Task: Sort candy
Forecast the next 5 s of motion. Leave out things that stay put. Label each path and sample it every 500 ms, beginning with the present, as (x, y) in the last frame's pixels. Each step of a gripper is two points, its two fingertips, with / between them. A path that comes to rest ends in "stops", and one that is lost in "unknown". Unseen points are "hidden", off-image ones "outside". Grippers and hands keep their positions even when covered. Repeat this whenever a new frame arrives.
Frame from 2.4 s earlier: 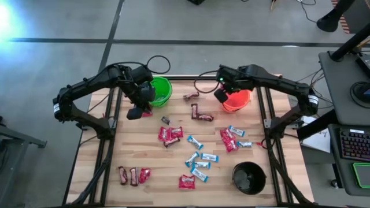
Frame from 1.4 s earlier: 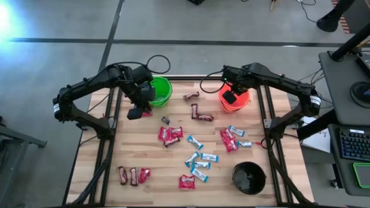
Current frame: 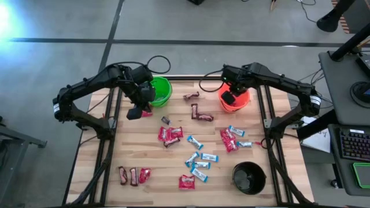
robot's left gripper: (150, 112)/(150, 112) (150, 112)/(150, 112) (150, 112)/(150, 112) (150, 112)/(150, 112) (150, 112)/(150, 112) (148, 113)/(148, 113) (146, 112)/(146, 112) (145, 111)/(145, 111) (144, 106)/(144, 106) (141, 99)/(141, 99) (139, 93)/(139, 93)
robot's right gripper: (234, 91)/(234, 90) (222, 96)/(222, 96) (217, 101)/(217, 101) (207, 111)/(207, 111) (206, 113)/(207, 109) (205, 116)/(206, 110) (205, 115)/(207, 110) (203, 116)/(204, 111) stops

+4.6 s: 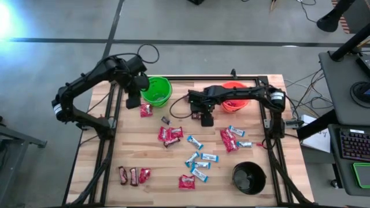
robot's left gripper: (141, 98)/(141, 98) (139, 93)/(139, 93) (139, 92)/(139, 92) (139, 92)/(139, 92) (139, 92)/(139, 92) (135, 88)/(135, 88) (135, 86)/(135, 86) (135, 86)/(135, 86) (134, 86)/(134, 86) (133, 86)/(133, 86) (126, 84)/(126, 84)
robot's right gripper: (203, 116)/(202, 111) (203, 116)/(203, 111) (203, 116)/(203, 112) (204, 117)/(204, 112) (204, 117)/(204, 112) (205, 118)/(205, 114) (203, 120)/(204, 115) (204, 121)/(205, 116) (204, 121)/(205, 119) (205, 124)/(205, 124) (205, 123)/(205, 122)

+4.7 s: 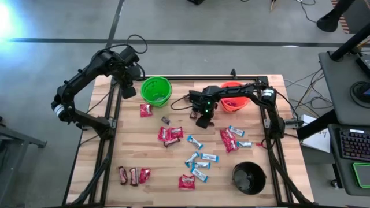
robot's left gripper: (130, 86)/(130, 86) (124, 84)/(124, 84) (123, 83)/(123, 83) (123, 83)/(123, 83) (123, 82)/(123, 82) (127, 85)/(127, 85) (132, 89)/(132, 89) (136, 93)/(136, 93) stops
robot's right gripper: (205, 124)/(205, 124) (205, 122)/(205, 122) (202, 118)/(202, 118) (205, 118)/(205, 118) (202, 117)/(202, 117) (205, 116)/(205, 116) (209, 125)/(210, 124) (219, 143)/(219, 143) (234, 164)/(234, 164) (246, 173)/(246, 173) (246, 173)/(247, 173)

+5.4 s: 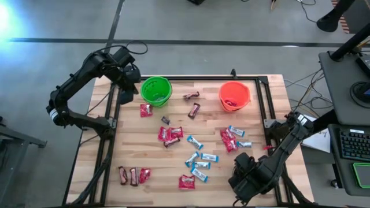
robot's left gripper: (138, 94)/(138, 94) (144, 92)/(144, 92) (148, 102)/(148, 105) (152, 114)/(153, 120) (154, 125)/(156, 130) (161, 125)/(165, 129) (158, 126)/(164, 129) (163, 134)/(168, 136) (162, 134)/(167, 137) (162, 135)/(166, 137) (164, 137)/(164, 137)
robot's right gripper: (245, 175)/(250, 172) (237, 169)/(243, 164) (229, 158)/(235, 153) (227, 154)/(232, 149) (224, 149)/(229, 143) (224, 147)/(228, 141) stops

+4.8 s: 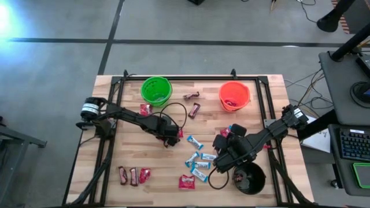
red candy packet: hidden hidden hidden (175, 126) (179, 113) (184, 102) (191, 94) (197, 93) (203, 92) (193, 94) (188, 92)
robot's left gripper: (163, 136)/(164, 137) (166, 139)/(166, 139) (165, 136)/(165, 136) (172, 125)/(172, 125) (176, 113)/(176, 113) (183, 101)/(183, 101) (190, 95)/(190, 95) (201, 92)/(201, 92) (202, 94)/(202, 94) (190, 96)/(190, 96) (185, 93)/(185, 93)
robot's right gripper: (224, 147)/(227, 140) (224, 147)/(227, 140) (224, 147)/(227, 140) (225, 149)/(229, 143) (228, 156)/(233, 150) (227, 155)/(233, 151) (225, 151)/(230, 147) (226, 153)/(232, 150) (222, 145)/(228, 141) (219, 134)/(225, 131) (216, 134)/(217, 133)

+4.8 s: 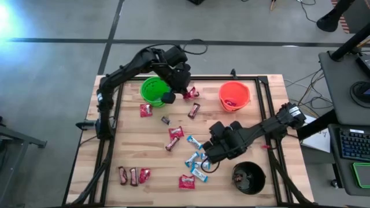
robot's left gripper: (187, 95)/(187, 95) (184, 94)/(184, 94) (184, 95)/(184, 95) (184, 94)/(184, 94) (184, 94)/(184, 94) (184, 94)/(184, 94) (184, 94)/(184, 94) (184, 94)/(184, 94) (186, 91)/(186, 91) (186, 84)/(186, 84) (187, 87)/(187, 87)
robot's right gripper: (215, 135)/(219, 132) (210, 125)/(210, 124) (207, 101)/(207, 101) (206, 95)/(206, 95) (196, 99)/(197, 99) (196, 100)/(198, 97) (194, 99)/(196, 97) (195, 104)/(198, 101) (194, 99)/(198, 94) (196, 86)/(202, 83) (193, 87)/(199, 85)

